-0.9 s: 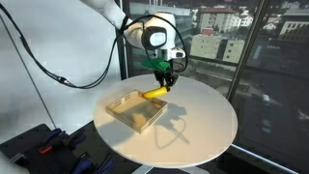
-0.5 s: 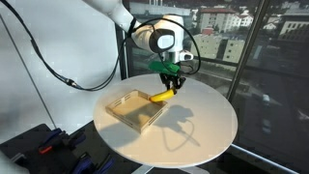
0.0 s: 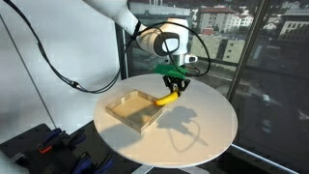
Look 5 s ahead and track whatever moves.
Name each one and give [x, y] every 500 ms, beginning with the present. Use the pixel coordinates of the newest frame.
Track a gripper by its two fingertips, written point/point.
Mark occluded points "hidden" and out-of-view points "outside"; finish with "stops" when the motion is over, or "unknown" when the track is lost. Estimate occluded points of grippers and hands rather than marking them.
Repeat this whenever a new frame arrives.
yellow banana: [168, 99] [171, 105] [172, 111] [170, 116] [170, 120] [170, 121] [172, 123] [174, 126] stops
gripper: [178, 96]/[172, 94] [182, 102]/[175, 100] [182, 107]/[175, 105] [180, 112]/[174, 110] [179, 117]/[173, 115] [180, 118]/[174, 116] [183, 117]/[172, 114] [186, 116]/[171, 112] [187, 113]/[172, 108] [185, 107]/[171, 102] [179, 104]/[166, 98]

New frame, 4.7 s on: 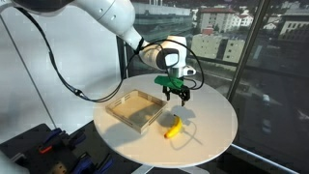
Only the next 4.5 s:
gripper: [182, 105]/[169, 100] [176, 102]/[164, 97] [168, 99]/[157, 94] [160, 95]/[149, 89] [155, 89]/[144, 84] [153, 82]/[142, 78] [149, 77]/[138, 73] [143, 75]/[131, 71] [137, 75]/[125, 70] [135, 75]/[123, 70]

